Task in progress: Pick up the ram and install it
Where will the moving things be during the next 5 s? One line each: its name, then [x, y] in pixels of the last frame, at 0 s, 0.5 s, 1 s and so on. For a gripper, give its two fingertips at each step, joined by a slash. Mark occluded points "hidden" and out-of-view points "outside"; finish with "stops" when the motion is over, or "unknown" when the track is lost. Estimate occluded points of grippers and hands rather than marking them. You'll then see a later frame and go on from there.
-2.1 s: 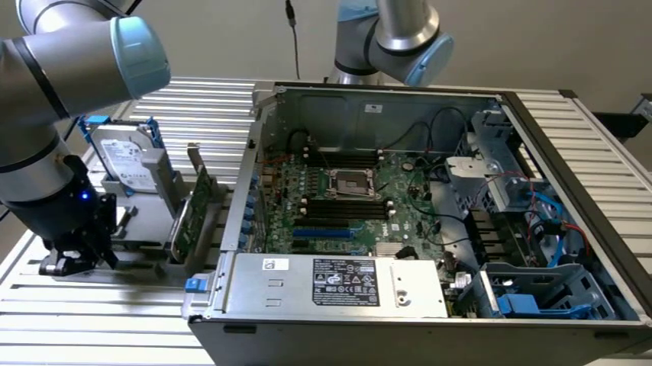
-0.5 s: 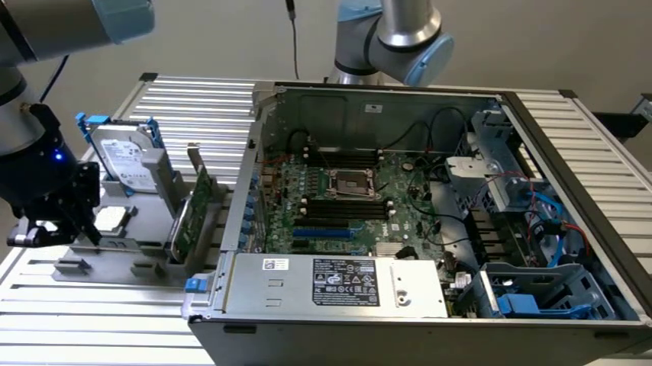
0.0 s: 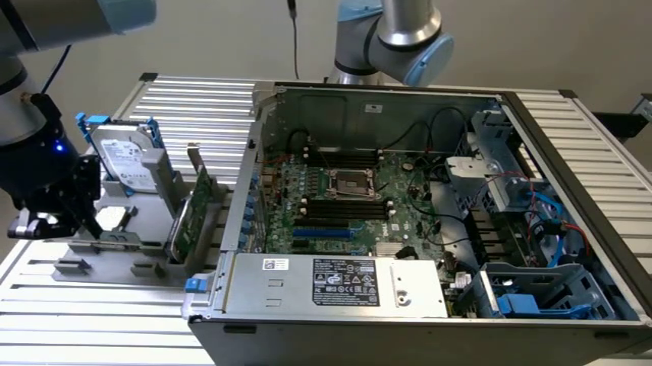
green RAM stick: [93, 236] [93, 227] [94, 217] [94, 206] [95, 194] [98, 184] [103, 175] [115, 168] [128, 162] [141, 156] [155, 150]
gripper: [92, 235]/[91, 237] [93, 227]/[91, 229] [93, 218]/[92, 220] [94, 206]/[93, 208] [97, 195]/[95, 197] [101, 183]/[100, 185] [107, 174]/[106, 176] [119, 167]/[118, 169] [135, 160]/[134, 162] [148, 155]/[147, 157] [161, 149]/[160, 151]

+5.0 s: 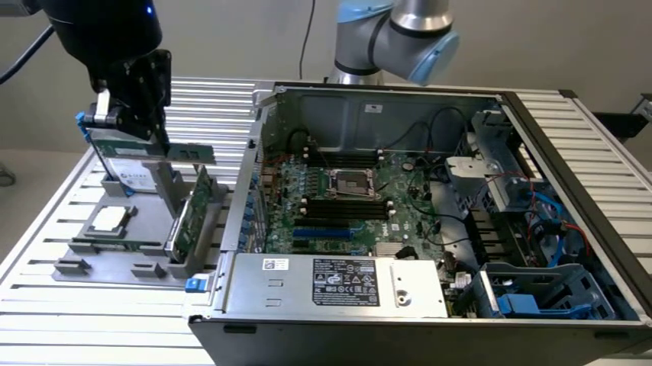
green RAM stick: [155, 150] [171, 147] [187, 144] [202, 141] [221, 139] [240, 138] [256, 137] [273, 134] [291, 130] [304, 127] [316, 124]
gripper: [161, 149]/[160, 151] [177, 146]/[176, 148] [193, 142]/[192, 144] [210, 139]/[209, 141] [227, 138]/[227, 140] [245, 138]/[244, 140] [264, 137]/[263, 139] [280, 133]/[279, 135] [297, 129]/[297, 131] [311, 126]/[311, 127] [318, 122]/[318, 124]

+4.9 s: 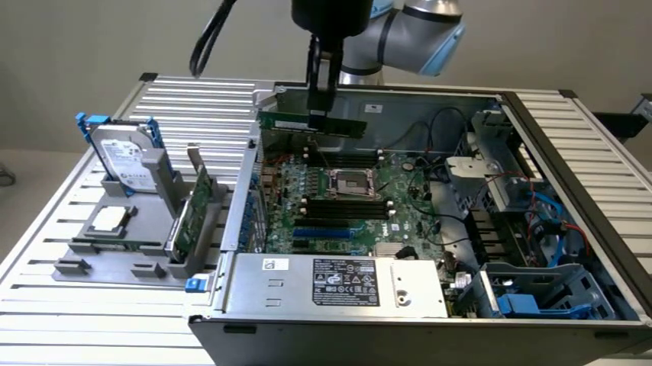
green RAM stick: [314, 124] [323, 122] [336, 122] [351, 124] [355, 124] stops
gripper: [317, 123]/[317, 124] [324, 119]/[324, 121] [340, 120]/[340, 121] [354, 121]/[354, 123] [358, 122]/[358, 124] [361, 122]/[361, 123] [362, 124]/[362, 126] stops

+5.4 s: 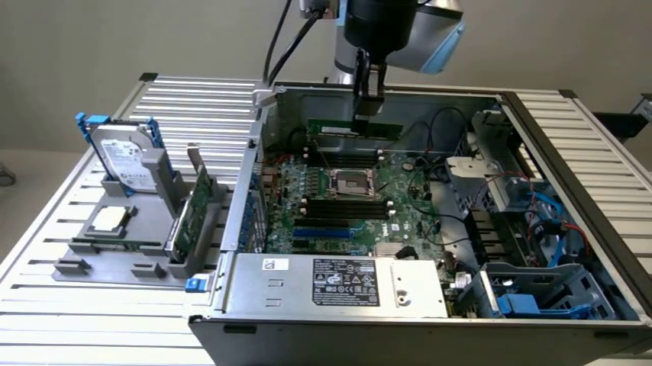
green RAM stick: [354, 129] [354, 133] [354, 138] [354, 145] [354, 152] [353, 159] [353, 164] [352, 168] [352, 172] [352, 176] [352, 181]
gripper: [358, 127]/[358, 129] [357, 130]/[358, 131] [358, 135]/[358, 137] [358, 141]/[358, 143] [358, 149]/[358, 151] [357, 155]/[357, 157] [356, 160]/[357, 161] [356, 164]/[356, 166] [356, 168]/[356, 170] [355, 173]/[355, 174] [354, 177]/[354, 178]

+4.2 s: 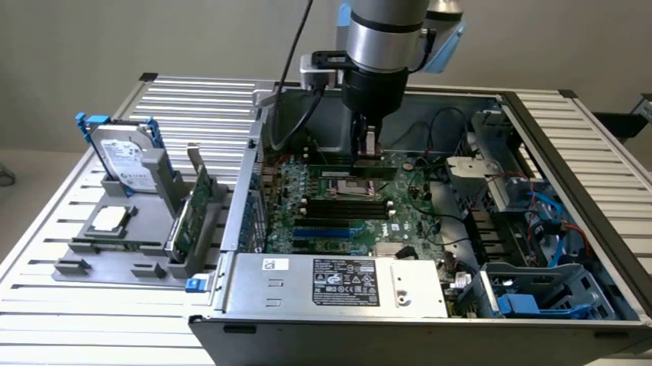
green RAM stick: [352, 174] [352, 178] [352, 183] [351, 187] [351, 191] [350, 194] [350, 197] [350, 199] stops
gripper: [355, 170]/[356, 172] [355, 174]/[355, 176] [354, 179]/[354, 180] [354, 183]/[354, 185] [353, 189]/[354, 190] [353, 193]/[353, 195] [352, 197]/[353, 199] stops

